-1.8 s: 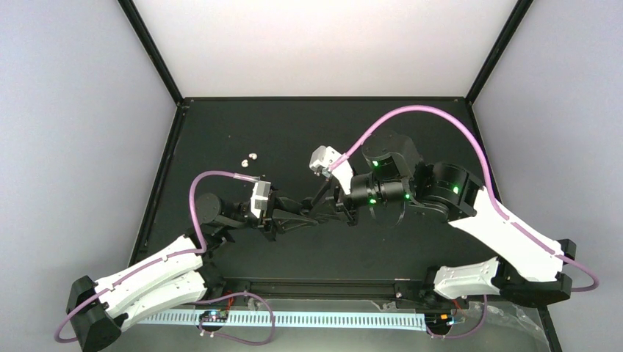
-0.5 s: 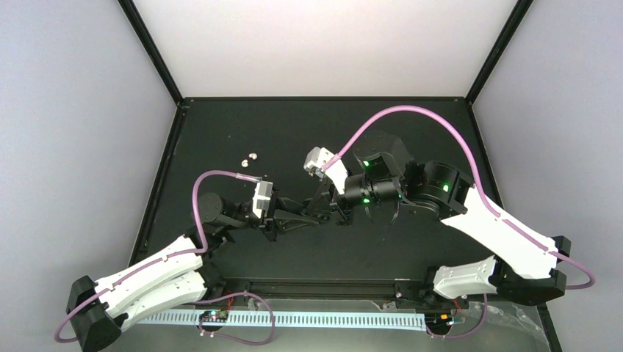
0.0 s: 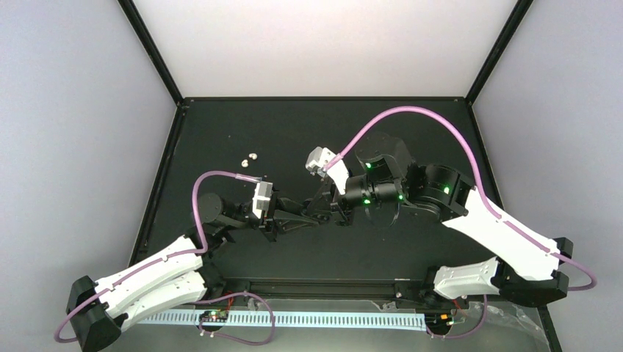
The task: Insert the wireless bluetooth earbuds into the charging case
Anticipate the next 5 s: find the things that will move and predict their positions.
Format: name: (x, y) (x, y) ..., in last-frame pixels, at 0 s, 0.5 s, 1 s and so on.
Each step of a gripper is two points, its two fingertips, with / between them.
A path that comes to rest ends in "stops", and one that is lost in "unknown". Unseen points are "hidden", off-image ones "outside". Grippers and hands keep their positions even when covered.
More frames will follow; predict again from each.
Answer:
black charging case: (317, 211) (315, 210) (313, 210) (313, 210) (313, 209) (312, 207) (312, 207) (310, 206) (308, 208) (307, 211) (307, 202)
left gripper: (317, 211)/(319, 224) (315, 210)/(318, 222) (314, 210)/(317, 222) (314, 210)/(317, 222) (313, 209)/(316, 221) (313, 207)/(316, 219) (313, 207)/(316, 219) (311, 206)/(313, 219) (309, 207)/(312, 220) (308, 209)/(311, 221) (309, 199)/(313, 210)
right gripper: (303, 211)/(307, 215) (304, 208)/(309, 213) (304, 207)/(309, 212) (303, 208)/(307, 212) (303, 207)/(307, 211) (304, 205)/(309, 209) (312, 196)/(313, 204) (330, 174)/(322, 190) (332, 171)/(321, 191) (326, 178)/(316, 198) (350, 169)/(334, 189)

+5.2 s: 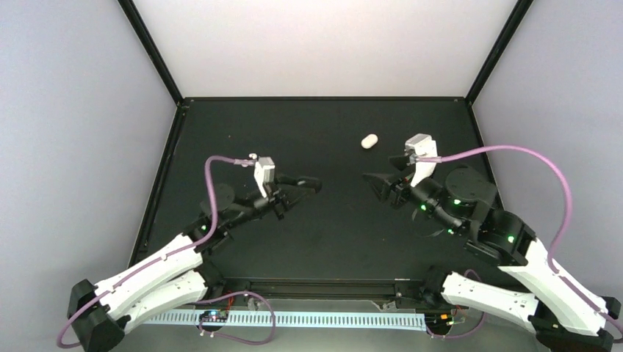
black charging case: (309, 184) (314, 161) (324, 151) (322, 155) (319, 160) stops
left gripper: (311, 181)/(314, 191) (316, 156)/(317, 165) (326, 147)/(325, 156) (326, 151)/(323, 160) (320, 151)/(319, 163) (300, 142)/(301, 156) (281, 152)/(278, 165) (270, 160)/(268, 176) (263, 158)/(263, 174) stops
right gripper: (387, 159)/(362, 175) (362, 196)/(352, 200) (363, 195)/(353, 198) (364, 191)/(354, 194) (363, 187)/(352, 190) (360, 162)/(356, 170) (368, 128)/(372, 148) (370, 122)/(379, 143) (364, 126)/(381, 143) (360, 132)/(379, 146) (363, 141)/(378, 147)

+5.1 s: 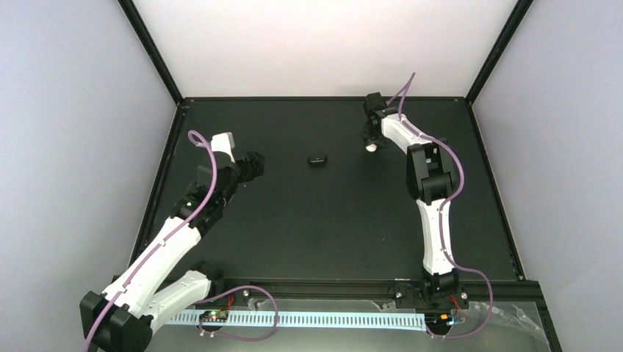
white charging case: (371, 145) (366, 182) (362, 213) (355, 215) (348, 201) (341, 176) (338, 166) (337, 159) (336, 158) (340, 155) (359, 175)
left gripper: (262, 157)/(262, 173) (263, 157)/(263, 173) (265, 157)/(264, 174) (266, 158)/(264, 175) (271, 162)/(268, 177) (287, 176)/(302, 187) (306, 172)/(326, 182) (317, 162)/(335, 175) (325, 157)/(340, 170) (309, 162)/(332, 175) (283, 170)/(307, 190)
right gripper: (364, 143)/(378, 147) (359, 178)/(374, 187) (355, 209)/(369, 217) (350, 210)/(362, 220) (343, 196)/(352, 205) (335, 173)/(344, 179) (331, 163)/(341, 169) (329, 156)/(340, 162) (328, 157)/(339, 161) (332, 153)/(342, 158) (361, 174)/(354, 182)

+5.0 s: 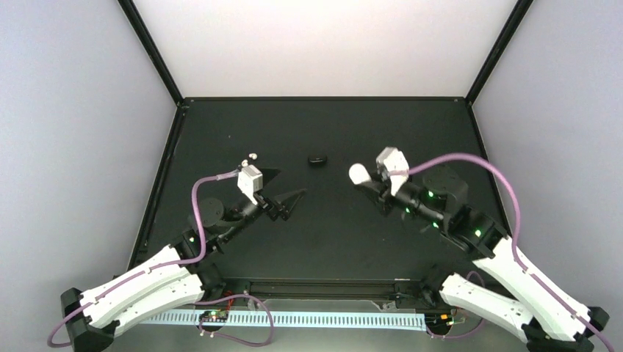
white charging case: (360, 176) (367, 190) (359, 192) (359, 189) (358, 186) (357, 186) (352, 185) (327, 180) (302, 175) (293, 205) (310, 207)
left gripper: (281, 170)/(306, 191) (316, 170)/(332, 203) (340, 180)/(351, 202) (346, 182)/(353, 200) (351, 184)/(355, 197) (352, 185)/(355, 196) (349, 186)/(352, 194) (325, 181)/(328, 188) (302, 175)/(305, 183) (294, 203)/(296, 214) (311, 204)/(312, 215)
right gripper: (363, 175)/(354, 184) (371, 185)/(365, 195) (364, 184)/(358, 197) (364, 181)/(358, 195) (363, 179)/(358, 193) (363, 178)/(358, 194) (362, 176)/(355, 194) (358, 164)/(343, 188) (355, 152)/(331, 182) (329, 173)/(324, 205) (322, 190)/(323, 217)

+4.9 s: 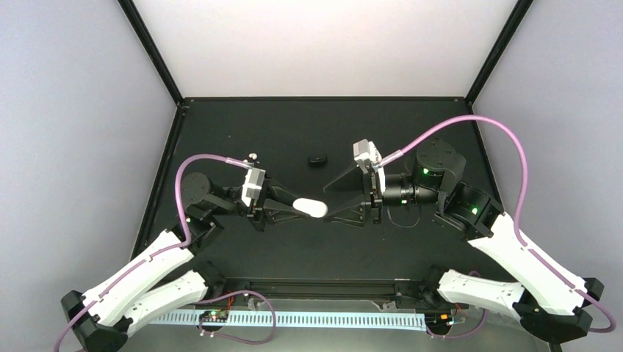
white charging case: (310, 207) (313, 203) (313, 199) (314, 197) (316, 193) (316, 192) (317, 192) (317, 193) (308, 189) (305, 181) (305, 186)
left gripper: (311, 204)/(311, 216) (313, 200)/(314, 213) (313, 196)/(314, 209) (314, 193)/(314, 205) (314, 191)/(315, 202) (314, 190)/(316, 202) (314, 190)/(316, 202) (314, 191)/(314, 202) (308, 185)/(311, 197) stops
right gripper: (323, 189)/(323, 218) (317, 196)/(319, 211) (320, 195)/(319, 207) (322, 193)/(320, 205) (324, 190)/(321, 202) (325, 188)/(322, 201) (325, 187)/(322, 203) (325, 186)/(321, 206) (341, 155)/(333, 190) (320, 164)/(313, 195) (320, 160)/(312, 189)

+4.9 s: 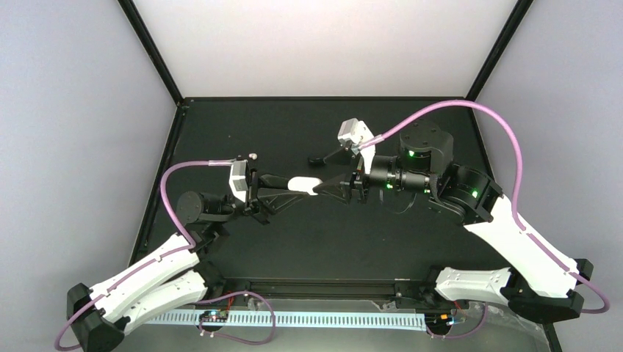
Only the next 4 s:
white charging case: (306, 186) (304, 187) (304, 187) (299, 188) (291, 188) (283, 188) (261, 194) (239, 200) (237, 200)
left gripper: (306, 183)/(309, 193) (304, 184)/(307, 194) (304, 185)/(307, 196) (299, 186)/(302, 197) (290, 188)/(294, 199) (282, 191)/(286, 200) (261, 196)/(267, 205) (241, 201)/(247, 210) (238, 201)/(244, 211)
right gripper: (320, 160)/(312, 190) (320, 159)/(312, 189) (316, 164)/(308, 192) (321, 161)/(311, 188) (331, 154)/(317, 180) (341, 146)/(324, 172) (294, 147)/(288, 167) (244, 148)/(251, 162) (242, 147)/(251, 159)

